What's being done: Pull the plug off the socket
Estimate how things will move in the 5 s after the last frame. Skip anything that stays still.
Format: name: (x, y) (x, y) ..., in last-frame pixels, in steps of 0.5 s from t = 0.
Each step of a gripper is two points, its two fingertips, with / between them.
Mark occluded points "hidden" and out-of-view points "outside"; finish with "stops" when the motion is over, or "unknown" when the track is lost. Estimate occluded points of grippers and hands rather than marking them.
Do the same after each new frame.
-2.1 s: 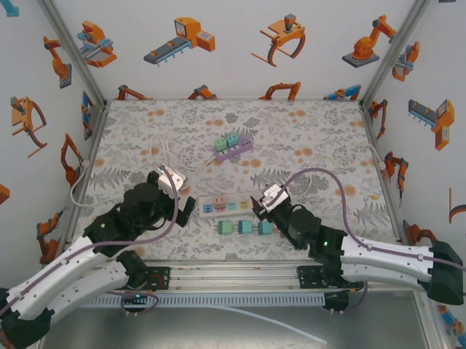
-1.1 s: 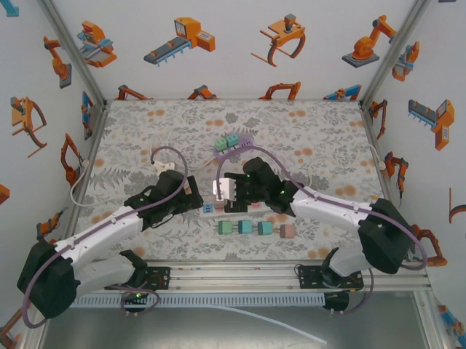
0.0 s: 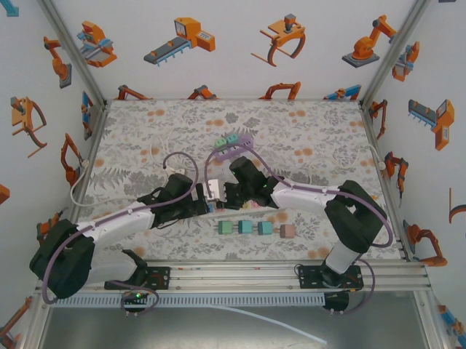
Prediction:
pink cube plug: (220, 203) (220, 203) (219, 199) (218, 195) (229, 181) (289, 169) (310, 198) (306, 208) (303, 218) (299, 227) (299, 227)
robot's left gripper: (184, 202)/(205, 198) (187, 200)/(207, 196) (187, 199)/(207, 194) (184, 199)/(204, 195) (179, 187)/(200, 188) (195, 188)/(213, 207) (206, 196)/(217, 222) (206, 195)/(219, 221) (207, 193)/(221, 217) (187, 180)/(210, 196) (165, 149)/(187, 139)
robot's right gripper: (212, 206)/(212, 197) (212, 205)/(212, 197) (212, 203)/(212, 195) (211, 197)/(211, 188) (224, 177)/(229, 169) (299, 157)/(306, 159) (323, 187)/(327, 194) (311, 212)/(315, 218) (311, 216)/(316, 226) (316, 192)/(325, 205) (271, 116)/(286, 120)

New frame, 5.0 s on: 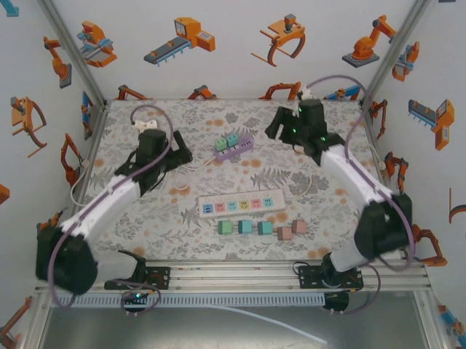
purple power strip: (234, 148) (234, 148) (233, 162) (232, 184) stops
teal cube plug: (232, 140) (232, 140) (232, 154) (232, 176) stops
green cube plug: (221, 145) (221, 145) (219, 156) (218, 175) stops
robot's left gripper: (163, 151)/(186, 142) (193, 130)/(209, 120) (203, 147)/(216, 141) (200, 166)/(214, 161) (188, 156)/(206, 150) (186, 162)/(203, 164) (190, 175)/(209, 177) (191, 174)/(210, 175) stops
robot's right gripper: (274, 119)/(288, 124) (251, 123)/(261, 126) (250, 139)/(258, 142) (255, 157)/(264, 161) (261, 132)/(275, 130) (247, 162)/(256, 142) (237, 184)/(238, 167) (231, 180)/(231, 168) (226, 177)/(226, 169) stops

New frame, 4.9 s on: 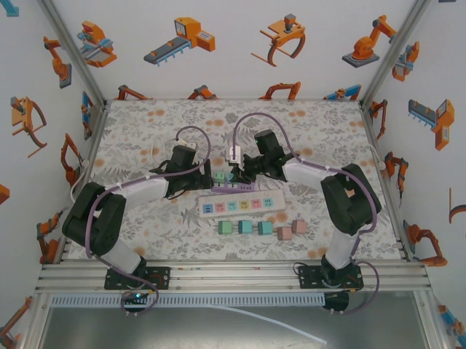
teal cube plug: (232, 177) (232, 177) (233, 176) (244, 184) (254, 192) (261, 205) (263, 226) (266, 236) (268, 240) stops
robot's left gripper: (194, 174)/(212, 174) (193, 174)/(211, 173) (192, 174)/(210, 173) (190, 166)/(210, 167) (201, 160)/(218, 174) (220, 198)/(223, 230) (220, 208)/(222, 240) (218, 205)/(221, 237) (219, 205)/(222, 236) (219, 204)/(223, 235) (213, 195)/(223, 224)
robot's right gripper: (225, 176)/(226, 169) (225, 175)/(226, 168) (226, 174)/(227, 167) (237, 152)/(243, 148) (268, 160)/(273, 163) (272, 191)/(276, 195) (273, 213)/(277, 218) (277, 222)/(281, 227) (279, 224)/(285, 233) (283, 224)/(290, 233) (278, 195)/(291, 197)

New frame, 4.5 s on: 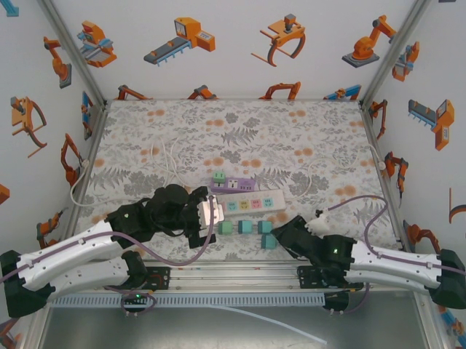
green cube plug: (219, 177) (219, 177) (219, 177) (219, 177) (219, 177) (219, 177) (219, 177) (219, 177) (220, 172) (228, 167) (249, 171)
robot's left gripper: (219, 204)/(223, 235) (213, 195)/(223, 224) (200, 181)/(220, 204) (173, 174)/(197, 170) (191, 182)/(204, 174) (197, 180)/(209, 174) (197, 180)/(209, 174) (197, 179)/(209, 174) (197, 179)/(209, 174) (196, 174)/(209, 170) (195, 154)/(209, 156)
robot's right gripper: (283, 223)/(290, 233) (278, 194)/(290, 197) (242, 182)/(255, 168) (220, 178)/(225, 162) (213, 182)/(214, 168) (212, 180)/(213, 169) (211, 176)/(212, 169) (211, 176)/(212, 169) (211, 169)/(212, 161) (222, 153)/(226, 147) (256, 147)/(263, 148)

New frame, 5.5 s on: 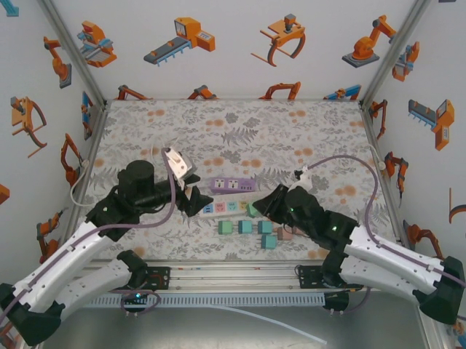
green cube plug: (253, 209) (239, 233) (240, 238) (243, 240) (246, 241) stops
robot's left gripper: (204, 173)/(214, 191) (213, 208)/(216, 238) (210, 217)/(212, 250) (207, 215)/(211, 247) (206, 214)/(211, 246) (201, 204)/(212, 235) (160, 179)/(187, 194) (123, 179)/(151, 178) (124, 172)/(150, 169) (132, 166)/(156, 164) (132, 166)/(156, 164)
robot's right gripper: (263, 192)/(269, 196) (245, 215)/(251, 218) (249, 222)/(255, 225) (252, 224)/(258, 228) (257, 224)/(264, 229) (273, 201)/(285, 204) (325, 177)/(353, 186) (333, 180)/(359, 189) (319, 169)/(344, 174) (317, 163)/(342, 167) (322, 162)/(346, 168)

